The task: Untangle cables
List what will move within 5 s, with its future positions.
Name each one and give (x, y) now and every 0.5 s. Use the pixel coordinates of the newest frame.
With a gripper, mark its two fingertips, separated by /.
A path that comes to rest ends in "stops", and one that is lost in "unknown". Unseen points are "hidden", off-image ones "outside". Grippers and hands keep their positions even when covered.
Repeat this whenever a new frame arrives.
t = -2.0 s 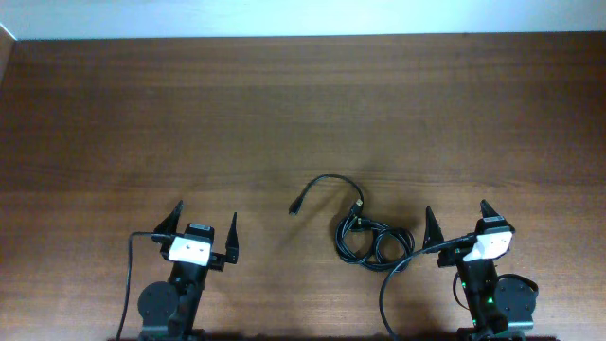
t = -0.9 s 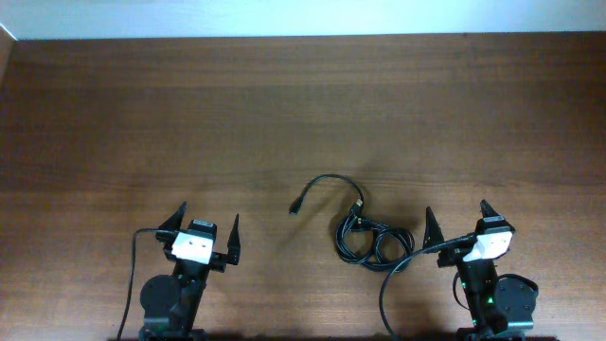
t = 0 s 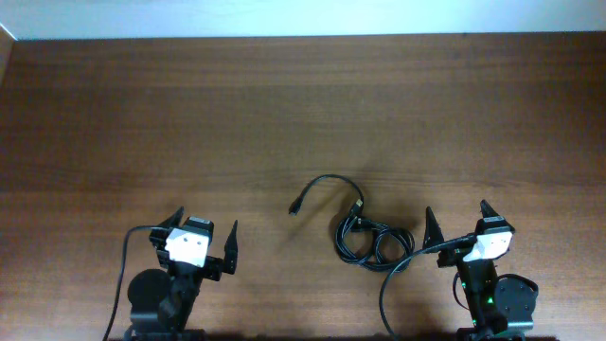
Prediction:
long black cable: (367, 238) (367, 238) (367, 238) (367, 238) (367, 238) (367, 238) (365, 238) (363, 238) (349, 224) (336, 203) (346, 198)
second black cable: (362, 232) (362, 232) (362, 232) (362, 232) (362, 232) (362, 232) (361, 232) (359, 233) (346, 219) (335, 198) (346, 196)
robot's left gripper: (185, 209)/(234, 222) (190, 188)/(236, 202) (255, 181)/(287, 213) (307, 206)/(325, 244) (334, 206)/(362, 238) (336, 215)/(365, 243) (321, 205)/(352, 233) (317, 212)/(345, 243) (302, 195)/(308, 201) (302, 190)/(302, 190) (335, 198)/(335, 198)

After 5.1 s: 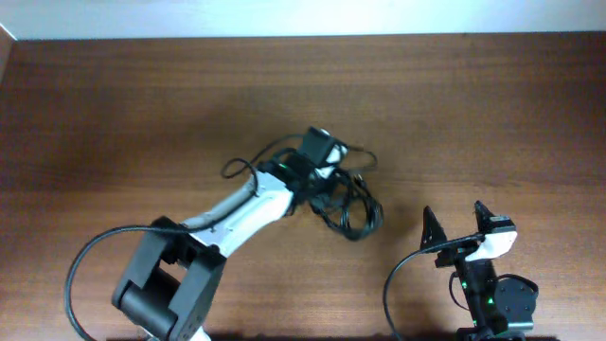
long black cable: (348, 197) (332, 176) (336, 175) (347, 183) (351, 185) (334, 186) (309, 188) (309, 184) (310, 181) (311, 177) (319, 179)
second black cable: (348, 195) (333, 175) (338, 174) (349, 182) (352, 185) (337, 186) (312, 189) (312, 185) (312, 182) (312, 178) (320, 179)
robot's left gripper: (324, 184)/(324, 184) (301, 177)/(301, 177) (309, 180)/(309, 180) (328, 190)/(328, 190) (325, 188)/(325, 188) (305, 186)/(305, 186) (274, 182)/(274, 182) (279, 176)/(279, 176) (278, 174)/(278, 174) (287, 173)/(287, 173) (309, 179)/(309, 179)
robot's right gripper: (428, 208)/(473, 203) (411, 197)/(445, 206) (356, 202)/(375, 200) (370, 199)/(380, 199) (376, 199)/(377, 199) (365, 202)/(365, 202) (350, 214)/(350, 214) (357, 172)/(357, 172) (350, 187)/(379, 193) (352, 190)/(374, 199) (353, 199)/(369, 199)

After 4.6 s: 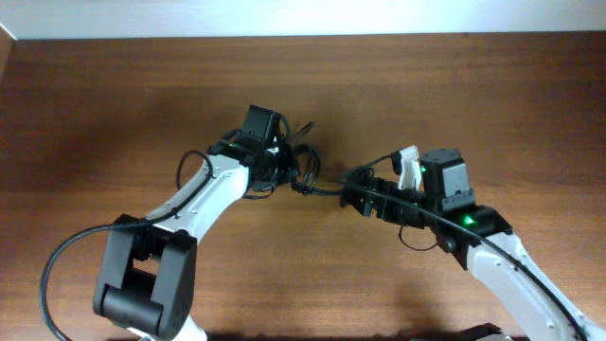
long black cable: (315, 175) (320, 180) (324, 184) (328, 188) (332, 191) (334, 192) (336, 191) (337, 189) (341, 186) (345, 186) (327, 176)
second black cable: (317, 176) (322, 180) (326, 185) (330, 188) (333, 191) (336, 192) (338, 191) (339, 189) (342, 186) (346, 186) (330, 175)
robot's left gripper: (293, 172)/(293, 172) (310, 179)/(310, 179) (303, 185)/(303, 185) (296, 189)/(296, 189) (306, 184)/(308, 184) (306, 183)/(307, 183) (310, 185)/(311, 185) (310, 184)/(311, 183) (316, 182)/(317, 182) (319, 184)/(320, 184) (295, 173)/(296, 172)
robot's right gripper: (345, 194)/(369, 202) (362, 200)/(367, 200) (348, 195)/(348, 195) (356, 199)/(382, 192) (345, 197)/(369, 199) (346, 206)/(367, 210) (351, 198)/(375, 203) (360, 208)/(360, 208) (347, 206)/(363, 210) (359, 210)/(360, 210) (342, 208)/(342, 208)

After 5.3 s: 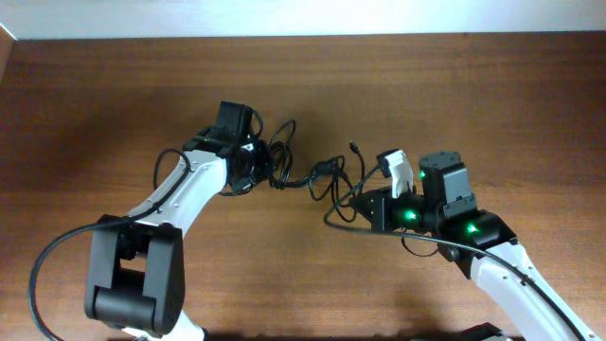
long black cable: (309, 174) (298, 180) (304, 178) (310, 177) (314, 178) (311, 183) (307, 185) (288, 168) (311, 170) (319, 173) (326, 175)
second black cable: (312, 174) (300, 178) (307, 177) (313, 177) (315, 177) (310, 181) (303, 181) (283, 162) (309, 166) (319, 168) (329, 170)
robot's left gripper: (269, 172)/(270, 172) (259, 182)/(260, 181) (281, 178)/(282, 177) (292, 181)/(293, 180) (293, 182)/(294, 181) (289, 184)/(290, 184) (265, 174)/(266, 173) (258, 168)/(259, 167) (291, 188)/(292, 187) (232, 194)/(250, 183) (267, 173)/(298, 168)
robot's right gripper: (353, 201)/(353, 201) (329, 203)/(360, 195) (312, 213)/(330, 205) (328, 206)/(328, 206) (331, 199)/(339, 198) (331, 202)/(331, 202) (358, 199)/(400, 203) (314, 197)/(340, 182) (301, 198)/(315, 188) (308, 194)/(309, 194) (318, 181)/(318, 181)

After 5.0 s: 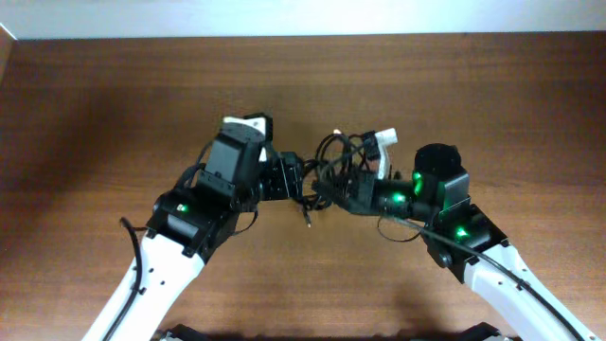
long black cable: (327, 175) (316, 176) (290, 168) (311, 182) (327, 190) (326, 192) (319, 196) (315, 198) stops
second black cable: (329, 170) (318, 171) (287, 171) (309, 184) (327, 188) (327, 192) (319, 200) (313, 205) stops
robot's left gripper: (268, 168)/(301, 164) (304, 177)/(304, 177) (265, 160)/(265, 160) (294, 176)/(294, 176) (310, 180)/(310, 180) (280, 162)/(280, 162) (288, 173)/(288, 173) (207, 186)/(256, 180) (194, 190)/(242, 176) stops
robot's right gripper: (317, 184)/(317, 184) (314, 199)/(314, 199) (314, 194)/(333, 184) (317, 182)/(339, 177) (356, 188)/(385, 195) (403, 200)/(435, 215) (349, 199)/(372, 191) (349, 200)/(373, 193) (350, 184)/(373, 207) (341, 208)/(343, 210) (334, 200)/(348, 217)

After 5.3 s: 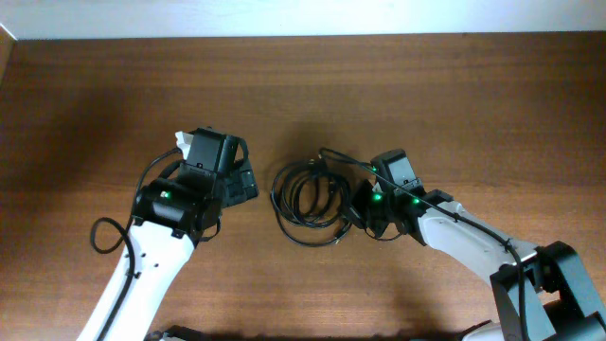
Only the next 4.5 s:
long black cable: (312, 199) (341, 210) (383, 186) (347, 168) (333, 160) stops
second black cable: (310, 205) (344, 210) (405, 144) (373, 85) (453, 83) hidden hidden hidden hidden hidden
robot's right gripper: (339, 209)/(340, 210) (377, 195)/(377, 195) (450, 63)/(450, 63) (366, 35)/(366, 35) outside outside outside outside (418, 97)/(456, 104) (378, 144)/(419, 143)

